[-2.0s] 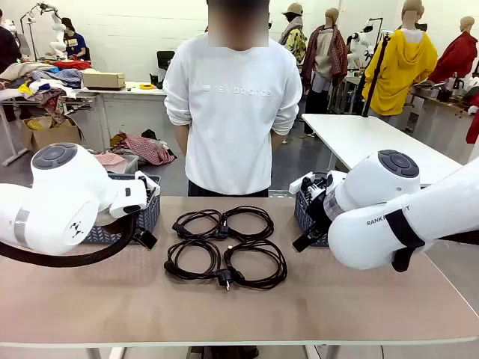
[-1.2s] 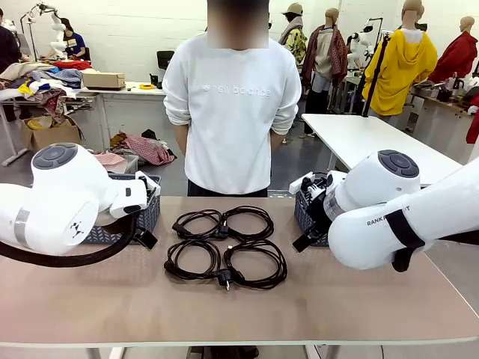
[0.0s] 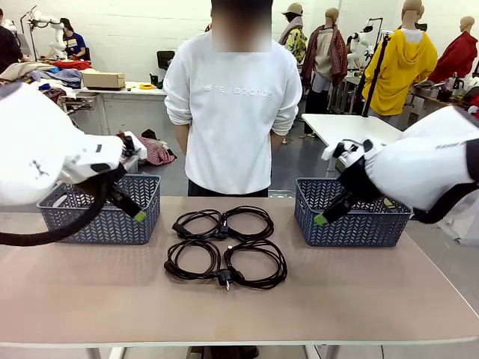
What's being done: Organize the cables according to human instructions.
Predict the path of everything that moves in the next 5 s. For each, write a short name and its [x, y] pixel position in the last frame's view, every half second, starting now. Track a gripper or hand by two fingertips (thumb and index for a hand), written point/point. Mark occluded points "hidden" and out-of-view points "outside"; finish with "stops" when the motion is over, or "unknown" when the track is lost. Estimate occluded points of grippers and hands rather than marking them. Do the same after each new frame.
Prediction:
hand on the left: outside outside outside outside [190, 185]/[189, 190] [185, 189]/[181, 194] [177, 175]/[172, 182] [156, 158]/[151, 171] [144, 165]/[136, 184] [137, 168]/[128, 190] [135, 168]/[127, 189]
hand on the right: outside outside outside outside outside [270, 195]/[272, 200] [273, 197]/[275, 203] [277, 197]/[279, 203] [279, 197]/[282, 203] [279, 197]/[281, 203] [274, 197]/[277, 203]
robot's left gripper: [141, 218]/[123, 200] [117, 203]/[104, 187] [100, 195]/[90, 182] [92, 192]/[83, 180] [92, 193]/[83, 181] [92, 193]/[83, 181] [92, 193]/[83, 181] [92, 193]/[83, 181] [92, 193]/[83, 181] [92, 193]/[83, 181] [117, 202]/[113, 183]
robot's right gripper: [333, 205]/[317, 221] [347, 194]/[335, 208] [356, 192]/[346, 205] [360, 184]/[352, 197] stops

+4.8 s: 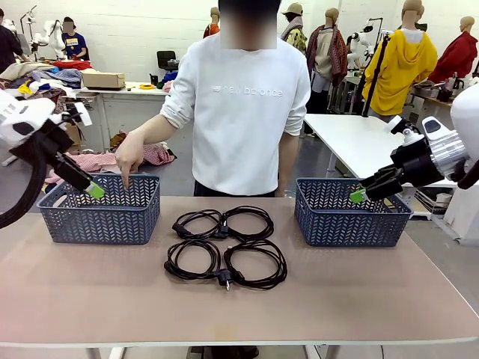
robot's left gripper: [101, 196]/[93, 181] [146, 219]/[147, 196] [168, 252]/[175, 227] [172, 257]/[178, 232] [172, 258]/[178, 232] [183, 273]/[189, 248] [189, 280]/[194, 256] [192, 285]/[196, 261] [191, 287]/[194, 264] [194, 284]/[195, 273] [195, 279]/[195, 279]

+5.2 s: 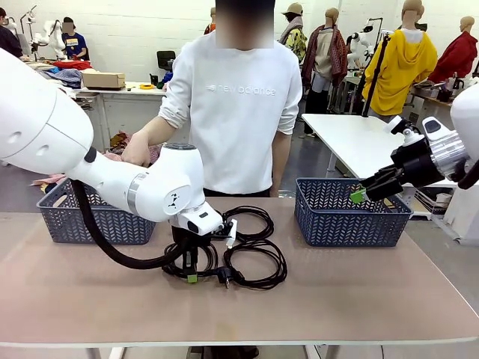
black coiled power cable: [195, 262] [192, 240] [183, 216] [147, 185] [131, 173] [125, 176] [117, 178] [110, 181] [103, 185] [100, 216] [100, 216]
hand on the left: [142, 167]/[132, 188] outside outside [187, 194]/[183, 200] stops
robot's left gripper: [194, 281]/[195, 277] [195, 266]/[195, 262] [185, 219]/[186, 215] [144, 185]/[144, 181] [127, 184]/[128, 180] [130, 185]/[131, 181] [122, 186]/[122, 183] [107, 191]/[107, 188] [101, 195]/[101, 190] [101, 197]/[101, 185] [99, 197]/[100, 181]

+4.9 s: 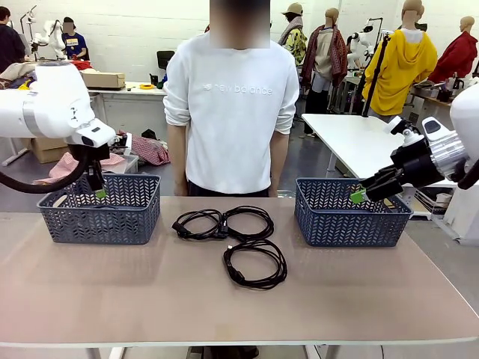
hand on the left: [185, 195]/[181, 200] [186, 195]/[182, 200] [185, 195]/[182, 200] [185, 195]/[181, 200] [185, 195]/[181, 200] [185, 195]/[181, 200] [185, 194]/[180, 200] [185, 194]/[180, 200] [156, 178]/[148, 193] [140, 170]/[131, 189] [141, 171]/[132, 190]
hand on the right: [269, 197]/[272, 203] [269, 197]/[272, 203] [269, 197]/[271, 203] [269, 197]/[271, 203] [269, 197]/[271, 203] [269, 197]/[271, 203] [270, 197]/[272, 203] [270, 197]/[272, 203] [275, 197]/[277, 203] [279, 197]/[281, 203] [279, 197]/[281, 203]
robot's left gripper: [100, 197]/[100, 180] [99, 197]/[100, 180] [101, 197]/[101, 180] [108, 194]/[108, 177] [130, 196]/[127, 179] [140, 221]/[138, 203] [142, 230]/[141, 210] stops

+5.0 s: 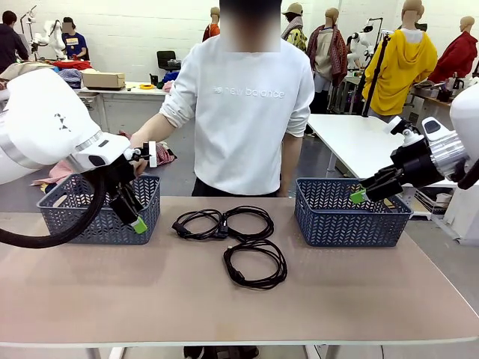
robot's left gripper: [143, 230]/[141, 210] [150, 227]/[151, 206] [180, 226]/[184, 206] [193, 231]/[196, 211] [196, 232]/[199, 212] [196, 234]/[199, 215] [197, 237]/[200, 218] [196, 242]/[199, 224] [195, 245]/[198, 227] [196, 244]/[198, 233] [197, 241]/[197, 239]

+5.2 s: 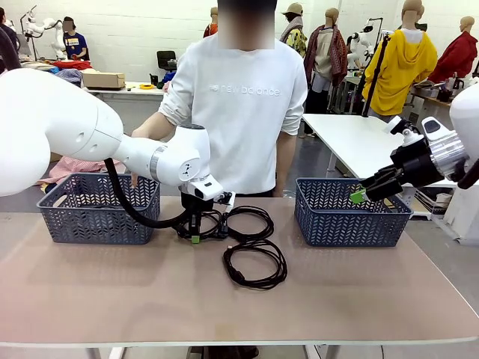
black coiled power cable: [200, 224] [200, 223] [198, 199] [177, 164] [128, 157] [111, 168] [110, 177] [110, 198] [111, 211] stops
hand on the left: [141, 171]/[134, 188] [157, 161]/[150, 175] outside [198, 191]/[196, 197] [198, 191]/[196, 197] [195, 193]/[192, 198] [193, 192]/[190, 197] [194, 192]/[191, 197] [195, 193]/[192, 198] stops
robot's left gripper: [197, 241]/[197, 239] [198, 239]/[198, 236] [196, 214]/[196, 211] [171, 176]/[171, 173] [123, 172]/[123, 169] [107, 184]/[107, 181] [107, 192]/[107, 189] [107, 196]/[107, 185] [107, 196]/[107, 177] stops

